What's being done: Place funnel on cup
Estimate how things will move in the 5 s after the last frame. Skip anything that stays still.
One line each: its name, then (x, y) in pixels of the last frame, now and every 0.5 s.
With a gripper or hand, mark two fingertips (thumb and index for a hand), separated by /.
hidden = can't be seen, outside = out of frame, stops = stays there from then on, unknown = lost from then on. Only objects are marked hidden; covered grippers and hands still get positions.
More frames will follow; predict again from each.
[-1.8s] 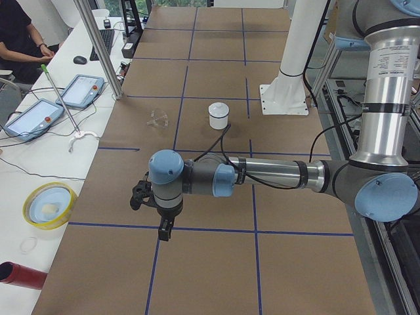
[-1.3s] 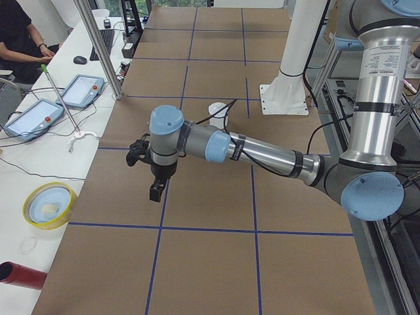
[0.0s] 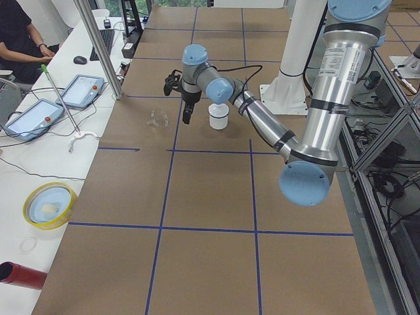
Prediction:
white round lid: (219, 109) (219, 109) (219, 109) (219, 109) (219, 109) (219, 109) (218, 109) (217, 103) (209, 108) (205, 123) (202, 134)
black robot gripper: (186, 124)/(187, 120) (200, 113)/(202, 109) (210, 109)/(211, 105) (214, 110)/(215, 107) (217, 110)/(218, 106) (218, 109)/(219, 107) (218, 109)/(219, 107) (217, 102)/(218, 100) (210, 107)/(210, 105) (205, 122)/(206, 120) (202, 133)/(203, 130)

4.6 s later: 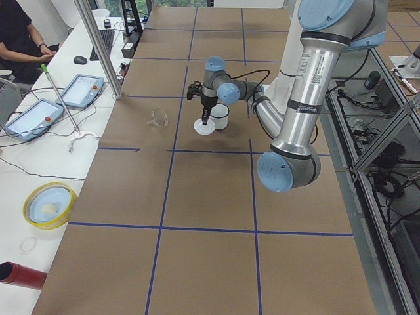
white round lid: (204, 127) (202, 136) (201, 141) stops
clear funnel: (158, 119) (158, 119) (158, 119) (158, 119) (158, 119) (158, 119) (158, 119) (158, 119) (156, 115) (155, 109) (174, 105)
black robot gripper: (204, 125)/(205, 123) (201, 135)/(202, 132) (199, 135)/(199, 132) (196, 126)/(197, 123) (183, 116)/(188, 114) (173, 112)/(179, 111) (168, 114)/(173, 113) (163, 115)/(167, 114) (159, 111)/(163, 111) (158, 103)/(161, 103) (175, 99)/(178, 98)

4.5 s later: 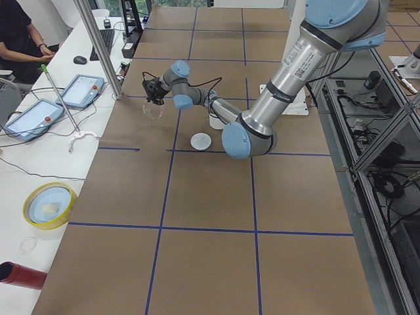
clear funnel: (154, 110) (173, 105) (192, 101) (212, 97) (221, 100) (218, 102) (218, 105) (218, 107) stops
black robot gripper: (156, 104)/(160, 104) (174, 100)/(177, 99) (192, 96)/(194, 94) (210, 92)/(211, 89) (219, 96)/(221, 93) (216, 97)/(218, 94) (216, 95)/(218, 92) (216, 94)/(218, 90) (201, 102)/(202, 97) (173, 117)/(175, 112) (159, 158)/(162, 154)
person's hand, right in image: (49, 54)/(54, 54) (49, 54)/(54, 54) (49, 54)/(54, 54) (49, 54)/(54, 54) (49, 54)/(54, 54) (49, 54)/(54, 54) (51, 51)/(56, 51) (53, 49)/(58, 48) (55, 47)/(59, 47) (57, 46)/(59, 48) (59, 45)/(61, 47)

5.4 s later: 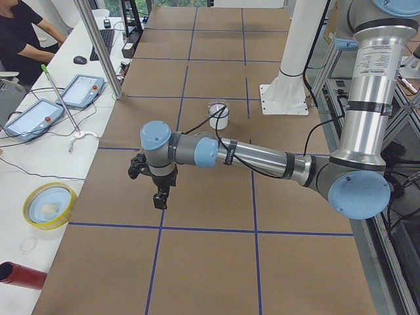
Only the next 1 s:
black robot gripper: (159, 209)/(163, 205) (164, 221)/(167, 217) (168, 234)/(170, 229)

